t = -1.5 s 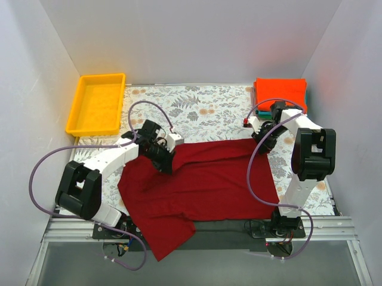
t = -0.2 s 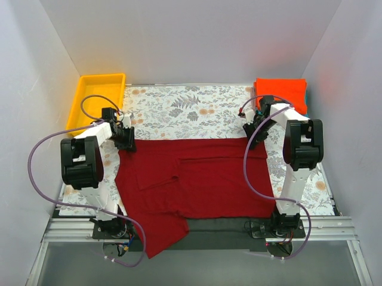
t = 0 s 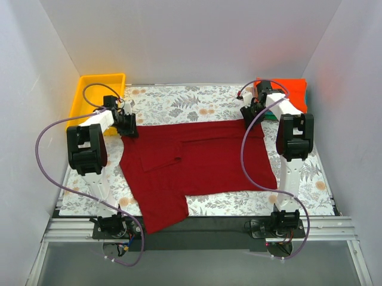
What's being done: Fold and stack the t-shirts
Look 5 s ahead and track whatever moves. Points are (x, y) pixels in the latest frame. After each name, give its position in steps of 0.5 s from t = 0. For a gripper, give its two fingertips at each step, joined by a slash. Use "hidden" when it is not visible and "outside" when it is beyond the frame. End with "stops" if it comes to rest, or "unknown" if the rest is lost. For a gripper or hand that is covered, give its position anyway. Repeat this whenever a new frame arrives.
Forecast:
dark red t-shirt: (190, 165) (192, 161) (193, 157) (193, 155) (193, 155) (193, 155) (193, 155) (193, 155) (193, 155) (195, 151) (196, 144)
robot's left gripper: (133, 136)/(137, 136) (138, 126)/(144, 126) (136, 142)/(143, 145) (131, 166)/(137, 168) (130, 158)/(137, 162) (144, 184)/(149, 192) (147, 193)/(150, 203) (147, 195)/(148, 204) (145, 195)/(145, 197) (140, 175)/(140, 177) (142, 146)/(142, 147)
robot's right gripper: (247, 130)/(250, 128) (244, 125)/(254, 119) (256, 148)/(261, 141) (258, 172)/(262, 167) (258, 168)/(264, 161) (264, 181)/(267, 173) (268, 176)/(268, 176) (268, 175)/(268, 175) (269, 176)/(269, 176) (271, 171)/(271, 171) (267, 147)/(267, 147)

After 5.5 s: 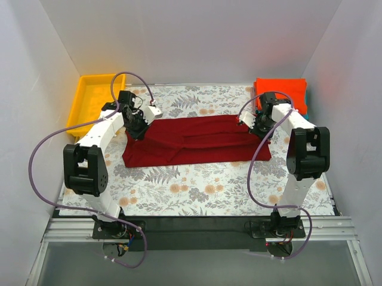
dark red t-shirt: (196, 141) (196, 141) (196, 141) (196, 141) (197, 142) (197, 144) (197, 146) (196, 152) stops
robot's left gripper: (143, 138)/(143, 139) (144, 136)/(144, 137) (143, 133)/(144, 134) (121, 140)/(128, 143) (126, 159)/(135, 161) (127, 163)/(135, 165) (129, 168)/(130, 168) (125, 175)/(129, 178) (132, 151)/(136, 151) (134, 158)/(139, 156) (129, 154)/(135, 152)
robot's right gripper: (263, 141)/(263, 141) (262, 139)/(262, 139) (261, 138)/(262, 136) (271, 134)/(277, 128) (265, 150)/(271, 148) (264, 156)/(268, 155) (270, 159)/(270, 159) (269, 166)/(276, 162) (216, 145)/(219, 141) (168, 175)/(166, 166) (166, 178)/(163, 169)

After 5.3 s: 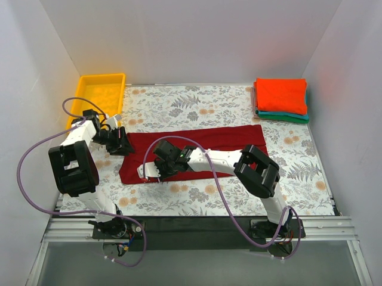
robot's left gripper: (128, 154)/(134, 152) (129, 154)/(135, 152) (128, 152)/(135, 149) (143, 144)/(147, 149) (160, 151)/(161, 158) (161, 155)/(161, 163) (162, 154)/(162, 158) (162, 149)/(162, 155) (162, 150)/(162, 154) (159, 138)/(160, 140) (159, 139)/(159, 141)
robot's right gripper: (164, 172)/(163, 171) (170, 156)/(170, 156) (179, 140)/(179, 140) (179, 137)/(182, 134) (191, 140)/(194, 137) (176, 147)/(178, 146) (176, 157)/(178, 156) (176, 157)/(178, 156) (176, 157)/(178, 156) (176, 157)/(178, 156) (180, 152)/(182, 151)

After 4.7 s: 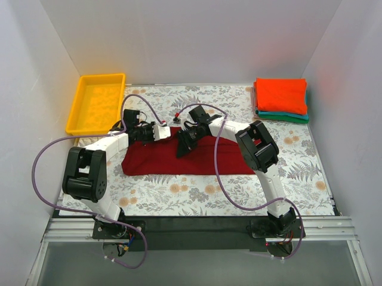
dark red t-shirt: (197, 151) (197, 151) (197, 151) (197, 151) (191, 152) (183, 148) (180, 146) (189, 143) (193, 142) stops
robot's left gripper: (158, 135)/(159, 136) (160, 144)/(160, 146) (162, 142)/(164, 144) (161, 156)/(162, 156) (160, 144)/(161, 144) (159, 113)/(163, 114) (160, 142)/(162, 142) (157, 154)/(162, 156) (158, 151)/(164, 155) (158, 170)/(160, 181) (164, 189)/(162, 201)
robot's right gripper: (176, 156)/(178, 156) (185, 145)/(187, 144) (219, 131)/(220, 130) (242, 148)/(243, 148) (237, 169)/(237, 169) (204, 168)/(204, 167) (198, 136)/(198, 135) (199, 145)/(199, 145) (211, 142)/(213, 141) (215, 169)/(215, 162) (220, 198)/(218, 191)

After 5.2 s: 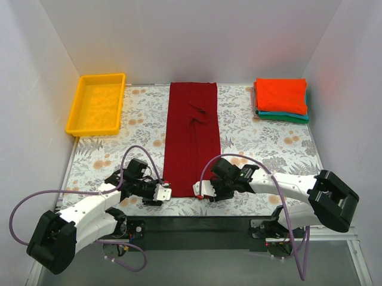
dark red t-shirt: (193, 142) (193, 142) (193, 142) (193, 142) (194, 144) (195, 134) (195, 127) (195, 122) stops
robot's left gripper: (166, 192)/(164, 203) (166, 195)/(165, 197) (166, 195)/(165, 197) (166, 194)/(166, 196) (166, 194)/(165, 195) (168, 156)/(168, 157) (169, 131)/(169, 132) (170, 117)/(170, 118) (164, 112)/(168, 120) (167, 140)/(170, 148) (172, 150)/(174, 160)
robot's right gripper: (219, 197)/(217, 191) (220, 199)/(216, 185) (217, 199)/(215, 192) (212, 190)/(212, 190) (217, 195)/(217, 195) (216, 164)/(216, 164) (215, 135)/(215, 135) (213, 120)/(213, 120) (214, 120)/(216, 107) (213, 140)/(214, 135) (216, 159)/(217, 153)

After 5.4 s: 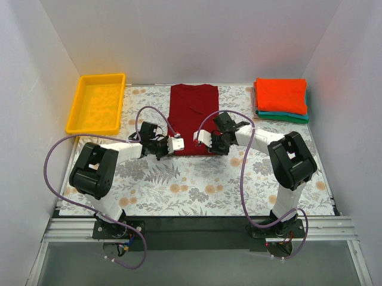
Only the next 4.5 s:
dark red t-shirt: (195, 121) (194, 118) (190, 150) (189, 157) (188, 149) (188, 146) (188, 145) (188, 146) (190, 143) (191, 140)
robot's left gripper: (173, 153)/(173, 154) (171, 139)/(171, 140) (167, 181)/(166, 183) (162, 162)/(162, 163) (165, 128)/(165, 129) (156, 122)/(163, 129) (157, 114)/(167, 120) (167, 130)/(174, 123) (171, 128)/(177, 120) (172, 123)/(177, 119)
robot's right gripper: (216, 153)/(216, 153) (218, 135)/(218, 135) (222, 179)/(222, 179) (218, 154)/(218, 154) (210, 126)/(210, 126) (215, 121)/(219, 110) (207, 125)/(216, 116) (194, 123)/(201, 122) (196, 125)/(201, 126) (202, 112)/(205, 113)

